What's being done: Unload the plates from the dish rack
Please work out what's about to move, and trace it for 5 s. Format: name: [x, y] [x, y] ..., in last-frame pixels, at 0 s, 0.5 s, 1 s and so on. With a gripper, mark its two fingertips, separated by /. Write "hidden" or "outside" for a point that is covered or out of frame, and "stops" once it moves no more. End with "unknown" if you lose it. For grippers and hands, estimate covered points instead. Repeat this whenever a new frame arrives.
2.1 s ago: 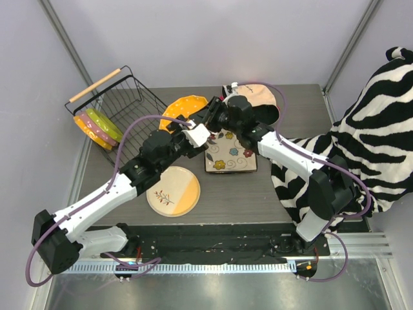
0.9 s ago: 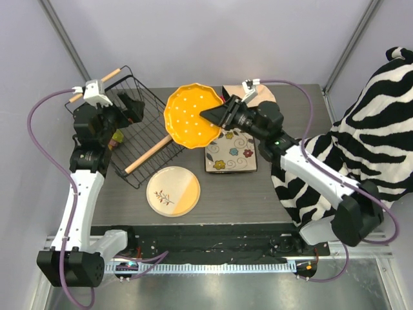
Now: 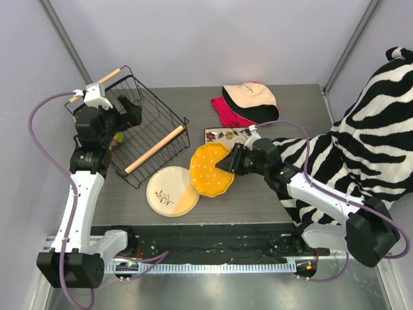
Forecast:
orange polka-dot plate: [212, 169] [194, 183] [184, 186] [178, 187] [177, 186] [177, 187] [177, 188] [175, 191] stops
robot's left gripper: [118, 113]/[140, 107] [117, 113]/[140, 107] [117, 113]/[140, 107] [117, 113]/[140, 107] [118, 113]/[140, 107] [118, 113]/[140, 107] [119, 114]/[141, 108] [119, 114]/[141, 108] [119, 114]/[141, 108] [108, 119]/[130, 109] [92, 133]/[109, 117]
robot's right gripper: [216, 165]/[220, 166] [199, 177]/[203, 177] [187, 182]/[191, 182] [181, 181]/[185, 182] [182, 181]/[186, 182] [184, 182]/[192, 182] [186, 181]/[197, 179] [190, 181]/[197, 179] [187, 179]/[193, 178] [189, 161]/[197, 160] [215, 115]/[225, 116]

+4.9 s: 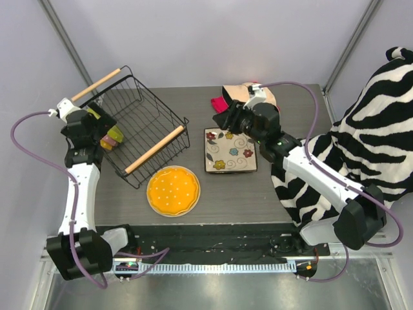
robot's left gripper: [91, 132]/[108, 115] [98, 132]/[115, 117] [100, 131]/[117, 118] [102, 132]/[119, 120] [102, 129]/[119, 117] [104, 127]/[120, 115] [106, 126]/[115, 118] [106, 126]/[110, 122] [106, 128]/[110, 124] [106, 130]/[110, 127] [103, 122]/[107, 119]
robot's right gripper: [214, 117]/[223, 118] [222, 116]/[231, 117] [226, 116]/[235, 117] [228, 117]/[237, 119] stops

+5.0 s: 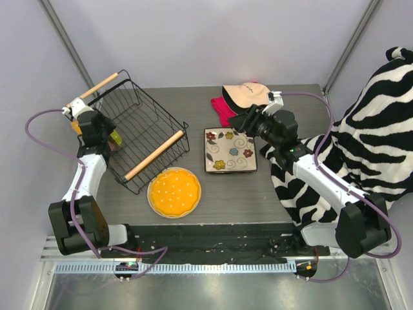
green polka-dot plate: [105, 127] [105, 123] [117, 119] [158, 113] [169, 120] [171, 121] [172, 121] [173, 121] [170, 120] [167, 126] [169, 130]
robot's left gripper: [103, 122]/[107, 119] [104, 119]/[108, 116] [115, 115]/[119, 113] [156, 114]/[161, 115] [170, 124]/[175, 127] [178, 128]/[183, 132] [186, 133]/[190, 137] [187, 134]/[191, 139] [185, 127]/[200, 142] [124, 107]/[152, 112] [110, 113]/[133, 108]
robot's right gripper: [229, 119]/[238, 120] [229, 119]/[238, 120] [229, 119]/[238, 121] [225, 118]/[233, 120] [196, 114]/[204, 115] [181, 118]/[190, 121] [180, 120]/[189, 123] [183, 121]/[186, 124] [181, 123]/[184, 125] [178, 123]/[181, 124] [181, 125]/[183, 126]

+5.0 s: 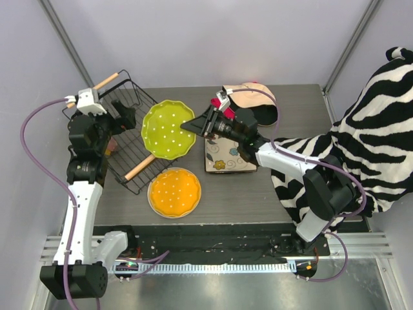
green polka-dot plate: [168, 130] [182, 136] [198, 152] [207, 166] [202, 177] [197, 181] [192, 183] [185, 184] [183, 184] stops
robot's right gripper: [181, 125]/[183, 126] [194, 120]/[195, 122] [220, 139]/[222, 139] [218, 164]/[222, 165] [209, 171]/[213, 172] [205, 175]/[209, 176] [202, 181]/[206, 181] [196, 181]/[200, 182] [194, 182]/[199, 182] [194, 186]/[203, 186] [195, 185]/[205, 185]

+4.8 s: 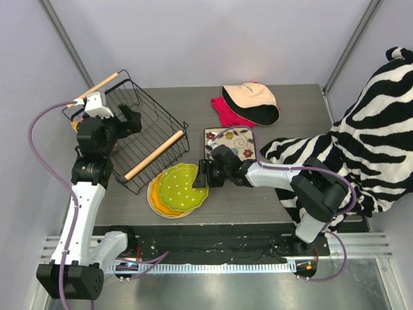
green polka-dot plate: [183, 187] [183, 188] [179, 189] [178, 189] [178, 189] [175, 191] stops
robot's left gripper: [116, 118]/[139, 113] [116, 118]/[140, 113] [117, 118]/[140, 113] [118, 118]/[141, 113] [119, 119]/[142, 114] [120, 119]/[143, 114] [121, 119]/[144, 114] [121, 119]/[144, 114] [118, 121]/[141, 115] [95, 130]/[117, 119] [87, 135]/[107, 121]
robot's right gripper: [194, 186]/[204, 186] [194, 186]/[203, 185] [190, 187]/[200, 185] [193, 185]/[206, 182] [191, 182]/[205, 178] [189, 181]/[199, 178] [188, 182]/[198, 179] [188, 182]/[198, 179] [186, 178]/[200, 174] [207, 130]/[221, 129] [220, 117]/[232, 119]

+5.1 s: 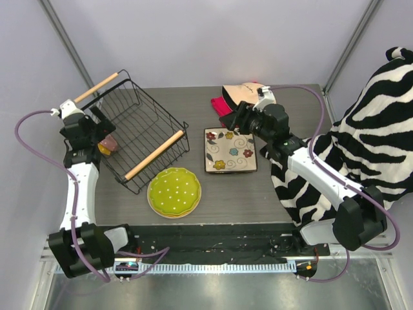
robot's left gripper: [88, 135]/[107, 121] [90, 139]/[107, 124] [93, 138]/[110, 124] [94, 133]/[110, 120] [94, 132]/[102, 124] [94, 131]/[98, 127] [94, 134]/[99, 130] [94, 134]/[98, 131] [92, 135]/[97, 132] [89, 130]/[93, 126] [88, 125]/[91, 122]

